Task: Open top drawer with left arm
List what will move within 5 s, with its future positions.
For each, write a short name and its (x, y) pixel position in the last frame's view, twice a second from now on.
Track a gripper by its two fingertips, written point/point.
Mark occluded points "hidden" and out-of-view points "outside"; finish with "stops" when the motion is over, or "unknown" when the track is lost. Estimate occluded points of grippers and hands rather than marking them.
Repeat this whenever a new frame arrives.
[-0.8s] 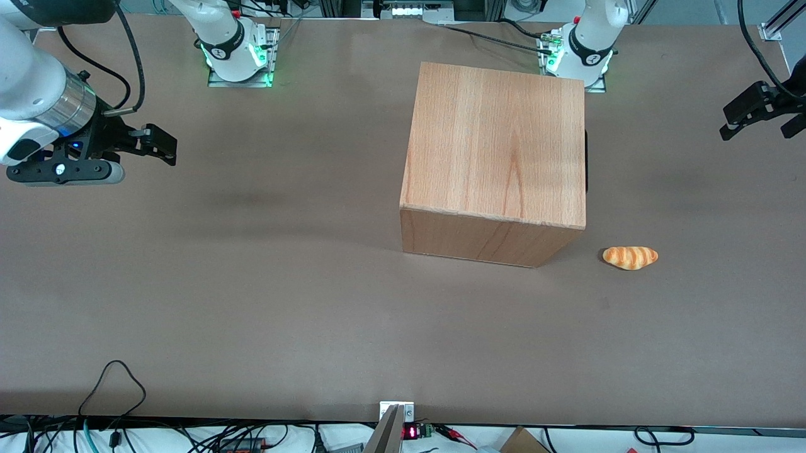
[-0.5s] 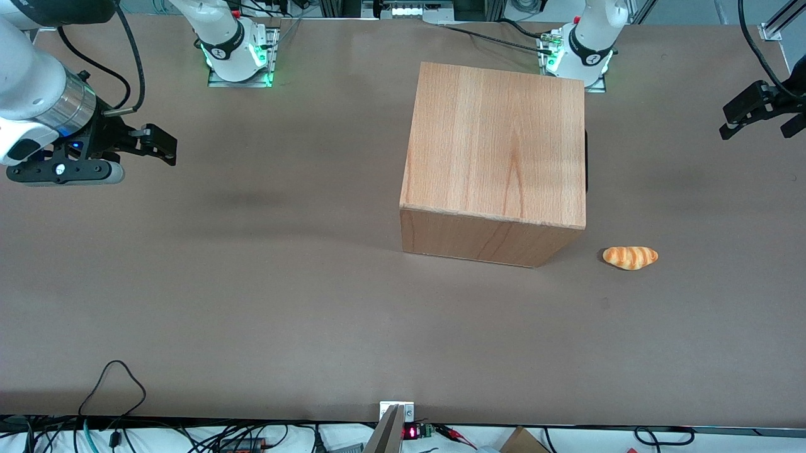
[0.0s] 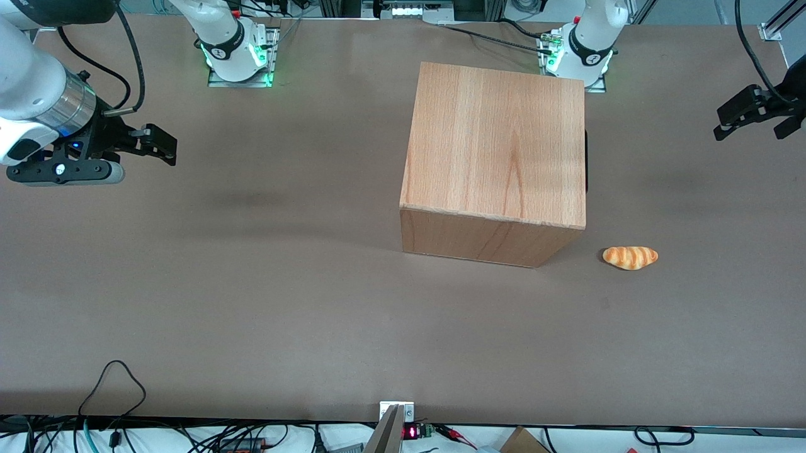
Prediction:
wooden top drawer with black handle: (518, 165) (518, 165) (518, 165) (518, 165) (518, 165) (518, 165) (519, 165) (521, 165) (534, 166) (562, 168) (586, 170)
right gripper: (717, 137)/(720, 118) (702, 144)/(706, 126) (680, 152)/(684, 136) (636, 165)/(641, 152) (601, 171)/(605, 160) (589, 172)/(594, 163) (588, 172)/(593, 164) (587, 172)/(591, 165) (599, 174)/(603, 168) (627, 177)/(632, 171) (652, 177)/(656, 171)

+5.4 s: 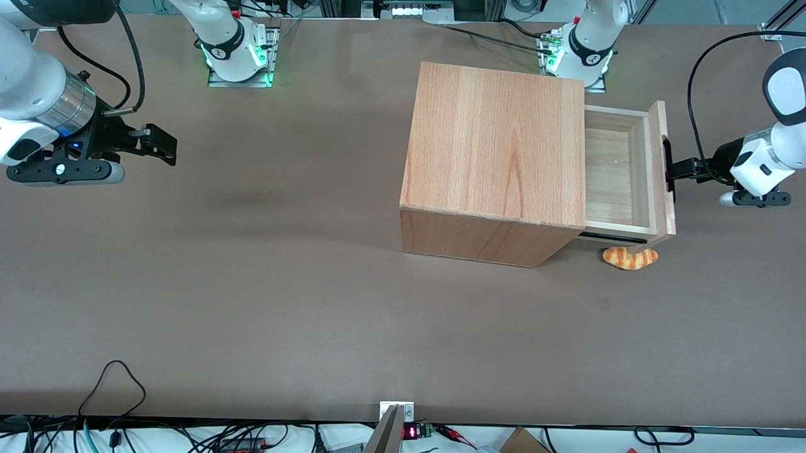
wooden top drawer with black handle: (600, 171) (612, 173) (623, 174) stops
right gripper: (666, 177)/(670, 171) (680, 177)/(684, 171) (692, 179)/(696, 173) (711, 180)/(717, 172) (735, 178)/(746, 167) (750, 176)/(761, 160) (738, 172)/(745, 153) (725, 150)/(730, 129) (725, 136)/(730, 114) (722, 131)/(726, 109) (712, 142)/(716, 122)

